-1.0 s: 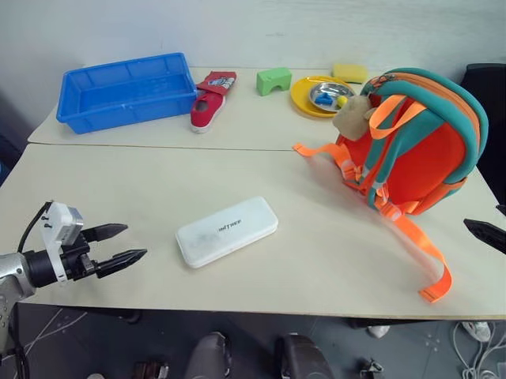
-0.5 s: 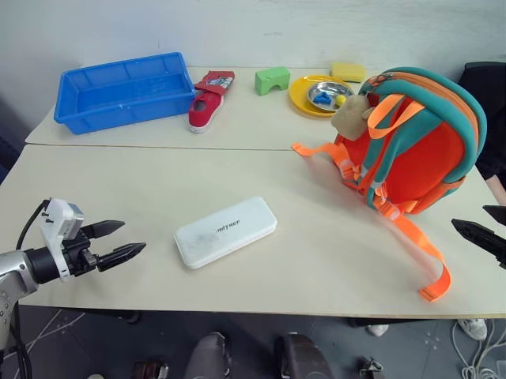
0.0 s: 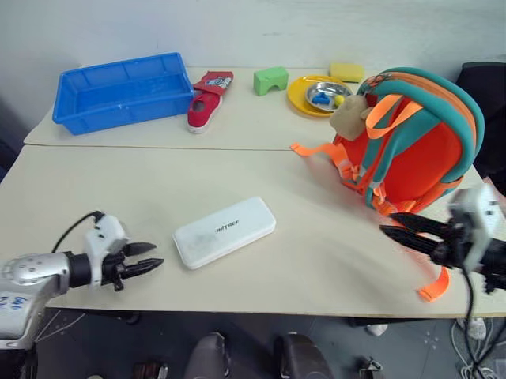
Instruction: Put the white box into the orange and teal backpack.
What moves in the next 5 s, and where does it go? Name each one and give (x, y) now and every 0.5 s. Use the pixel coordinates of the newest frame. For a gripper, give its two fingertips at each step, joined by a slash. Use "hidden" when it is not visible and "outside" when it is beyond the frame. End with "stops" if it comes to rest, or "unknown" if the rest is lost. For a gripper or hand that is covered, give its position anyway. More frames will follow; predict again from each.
white box: (226, 232) (232, 226) (239, 219) (247, 212) (247, 212) (251, 209) (248, 202) (260, 193) (240, 168) (229, 156) (219, 110)
orange and teal backpack: (413, 141) (413, 141) (413, 141) (413, 141) (413, 141) (413, 141) (413, 141) (413, 141) (413, 141) (413, 134) (395, 161)
beige plush zipper charm: (352, 118) (352, 118) (352, 118) (352, 118) (352, 118) (352, 118) (352, 118) (352, 118) (352, 118) (353, 109) (330, 152)
left gripper: (164, 261)/(157, 246) (179, 248)/(176, 240) (189, 233)/(188, 227) (198, 219)/(199, 214) (198, 214)/(196, 215) (226, 207)/(222, 212) (236, 203)/(232, 209) (244, 198)/(239, 204) (228, 176)/(225, 183) (220, 164)/(217, 171) (207, 124)/(204, 130)
right gripper: (379, 227)/(390, 215) (338, 226)/(341, 221) (316, 230)/(319, 226) (294, 234)/(296, 231) (303, 217)/(304, 214) (299, 216)/(300, 213) (299, 220)/(301, 217) (359, 211)/(374, 203) (343, 153)/(353, 154) (353, 148)/(364, 147) (340, 192)/(349, 189)

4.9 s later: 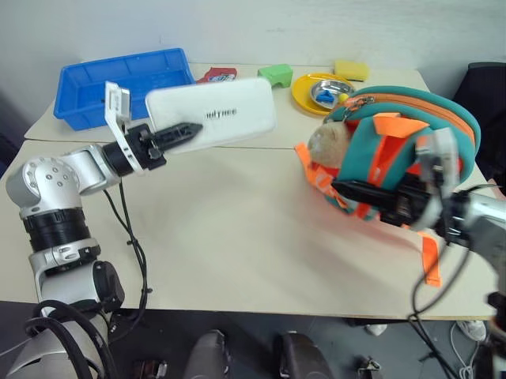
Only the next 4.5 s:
white box: (211, 114) (251, 91) (268, 119) (286, 147) (346, 166) hidden hidden hidden hidden hidden
orange and teal backpack: (398, 154) (383, 187) (383, 188) (384, 188) (387, 182) (385, 184) (382, 186) (381, 187) (377, 189) (375, 187)
beige plush zipper charm: (330, 144) (330, 187) (338, 194) (345, 200) (335, 187) (331, 185) (327, 184) (320, 182) (278, 188) (263, 210)
left gripper: (202, 126)/(200, 134) (227, 115)/(222, 115) (243, 138)/(241, 132) (261, 161)/(261, 149) (335, 177)/(335, 161) (336, 185)/(332, 159) (336, 194)/(328, 157) (318, 186)/(313, 165) (269, 187)/(266, 176) (254, 212)/(251, 202)
right gripper: (331, 184)/(342, 181) (375, 226)/(379, 220) (371, 226)/(377, 222) (367, 226)/(373, 222) (355, 222)/(362, 219) (351, 223)/(358, 219) (348, 225)/(354, 220) (347, 227)/(353, 222) (364, 228)/(369, 222) (373, 223)/(379, 218)

